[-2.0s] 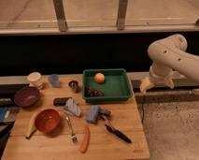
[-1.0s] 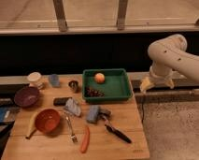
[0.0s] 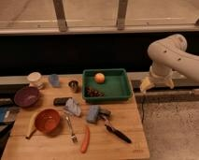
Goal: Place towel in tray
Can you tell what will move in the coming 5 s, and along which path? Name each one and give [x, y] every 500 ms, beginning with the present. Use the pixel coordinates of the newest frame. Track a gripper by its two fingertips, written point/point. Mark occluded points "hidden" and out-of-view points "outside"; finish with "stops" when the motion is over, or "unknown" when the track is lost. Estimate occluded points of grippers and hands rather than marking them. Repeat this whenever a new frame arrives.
robot's right gripper: [143, 91]/[167, 86] [144, 91]/[168, 86] [124, 101]/[145, 89] [101, 117]/[118, 98] [101, 118]/[117, 99] [96, 115]/[111, 96] [74, 112]/[87, 91] [62, 114]/[73, 93] [62, 115]/[72, 94] [61, 116]/[70, 97] [67, 116]/[75, 99]

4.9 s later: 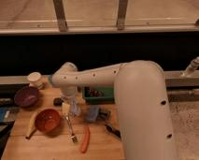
light grey-blue towel: [73, 107] [73, 107] [72, 110] [71, 111] [68, 109] [72, 97] [93, 90] [97, 88] [101, 84] [112, 79] [117, 79]
robot's right gripper: [66, 115]/[74, 97] [66, 117]/[74, 101] [67, 114]/[70, 106] [69, 112]/[70, 111] [67, 107]/[68, 106] [74, 94]/[75, 93] [94, 84]/[95, 84] [98, 84]/[99, 83] [100, 82]/[101, 82] [114, 74]/[115, 73] [117, 78]/[118, 78]

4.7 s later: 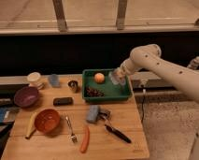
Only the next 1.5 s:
light grey-blue towel: [117, 78] [117, 80] [116, 83] [116, 86]
robot's right gripper: [118, 75]/[119, 75] [114, 80]/[117, 78] [110, 80]/[122, 76] [107, 80]/[123, 74]

